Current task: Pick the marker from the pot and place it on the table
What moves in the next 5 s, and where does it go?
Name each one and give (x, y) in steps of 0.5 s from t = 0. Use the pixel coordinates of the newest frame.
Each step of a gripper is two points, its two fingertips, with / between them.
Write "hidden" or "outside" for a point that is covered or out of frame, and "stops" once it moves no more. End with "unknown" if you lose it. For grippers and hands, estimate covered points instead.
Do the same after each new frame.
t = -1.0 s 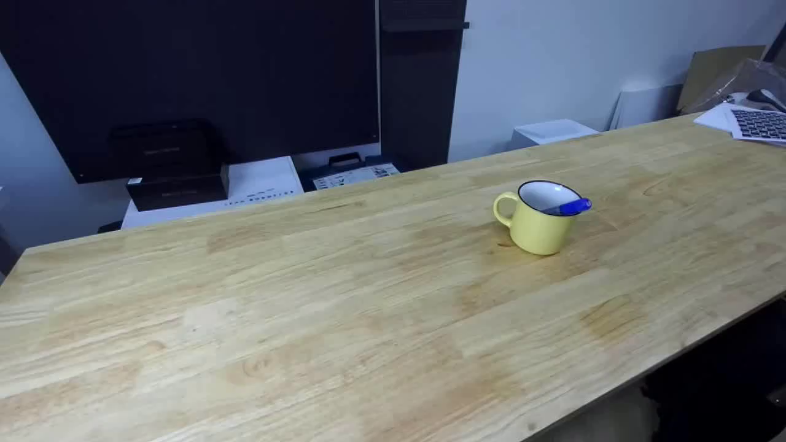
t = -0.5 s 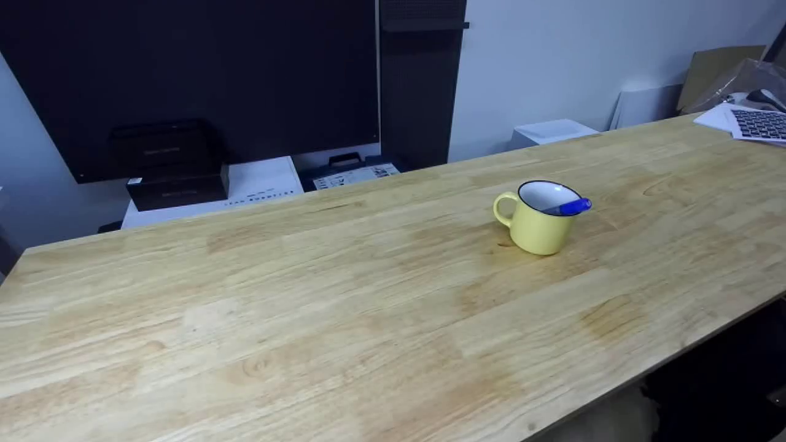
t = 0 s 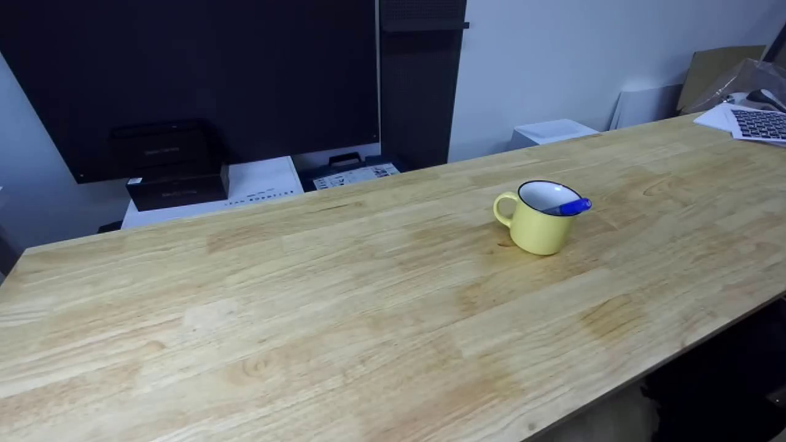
gripper: outside outside (663, 40)/(624, 50) (620, 87)/(589, 101) (600, 106)/(572, 125) (598, 157)/(573, 183) (606, 189)/(582, 217) (600, 194)/(576, 221) (587, 188)/(563, 214) (576, 200)/(563, 214) (572, 204)/(567, 209)

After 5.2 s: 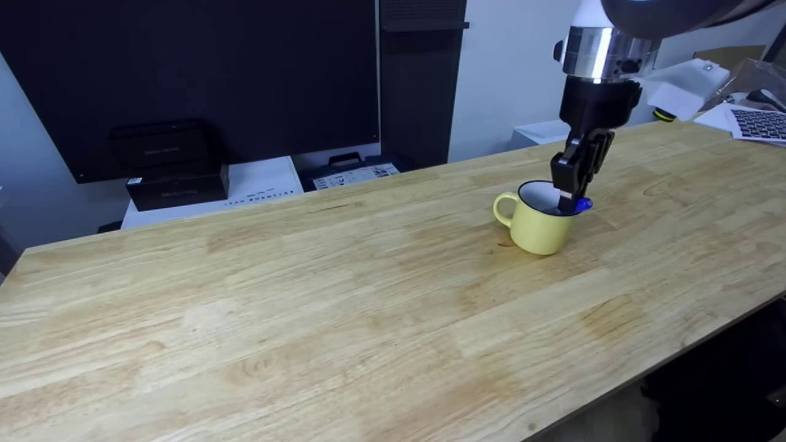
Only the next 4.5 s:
blue and gray marker: (556, 212) (609, 162) (662, 111) (695, 77) (650, 115) (606, 152) (573, 181) (572, 189) stops
gripper: (572, 204)/(566, 209) (594, 160)/(587, 164) (667, 55)/(658, 60) (739, 66)/(729, 71) (668, 125)/(660, 129) (602, 157)/(597, 161) (595, 175)/(591, 179) (596, 178)/(590, 184) (576, 173)/(560, 187) (596, 142)/(566, 157)

